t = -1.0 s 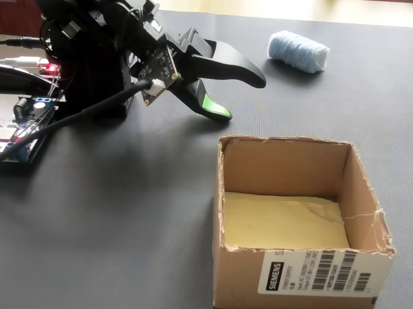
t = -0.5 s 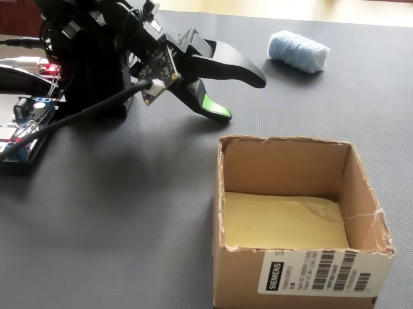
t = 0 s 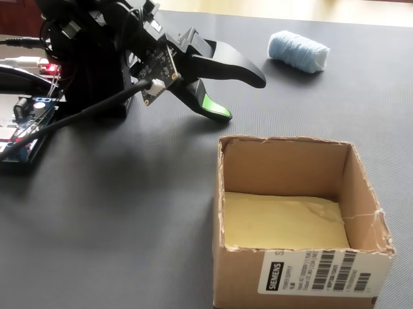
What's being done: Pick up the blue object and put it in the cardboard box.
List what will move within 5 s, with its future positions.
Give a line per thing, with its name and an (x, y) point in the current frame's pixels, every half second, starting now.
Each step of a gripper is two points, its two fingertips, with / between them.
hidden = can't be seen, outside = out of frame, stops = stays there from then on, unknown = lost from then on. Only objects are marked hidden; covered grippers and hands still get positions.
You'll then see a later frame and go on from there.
black robot gripper: (230, 117)/(263, 84) (230, 117)/(263, 84) (230, 117)/(263, 84) (230, 116)/(263, 83) (230, 115)/(264, 82) (229, 106)/(259, 69) (226, 93)/(251, 49) (243, 71)/(267, 29) (259, 50)/(284, 9) (270, 56)/(297, 19) (274, 65)/(301, 32)

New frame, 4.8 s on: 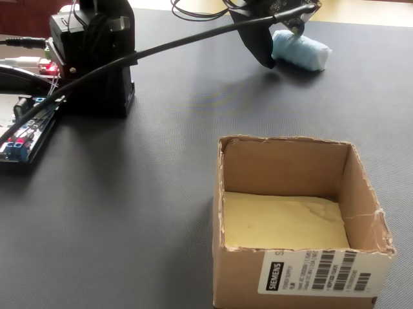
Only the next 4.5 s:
light blue spool of thread: (301, 50) (303, 51) (302, 46) (301, 42) (308, 39) (336, 60) (313, 111) (279, 185) (257, 223) (254, 225)
black robot gripper: (271, 66)/(299, 33) (279, 63)/(304, 31) (281, 55)/(304, 25) (282, 48)/(303, 20) (297, 44)/(322, 14) (323, 53)/(360, 27) (315, 104)/(335, 92) (315, 126)/(326, 111) (318, 110)/(342, 69) (285, 97)/(317, 48)

